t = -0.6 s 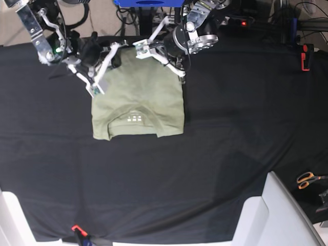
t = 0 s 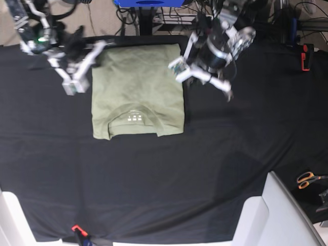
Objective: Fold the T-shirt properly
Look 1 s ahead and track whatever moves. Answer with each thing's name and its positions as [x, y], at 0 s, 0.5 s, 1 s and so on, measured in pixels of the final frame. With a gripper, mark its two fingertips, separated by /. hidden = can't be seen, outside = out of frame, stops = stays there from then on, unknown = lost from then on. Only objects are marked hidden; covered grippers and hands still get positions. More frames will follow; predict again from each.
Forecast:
robot's left gripper: [190, 81]/[190, 80] [217, 6]/[217, 6] outside
robot's right gripper: [101, 67]/[101, 67] [81, 12]/[81, 12] outside

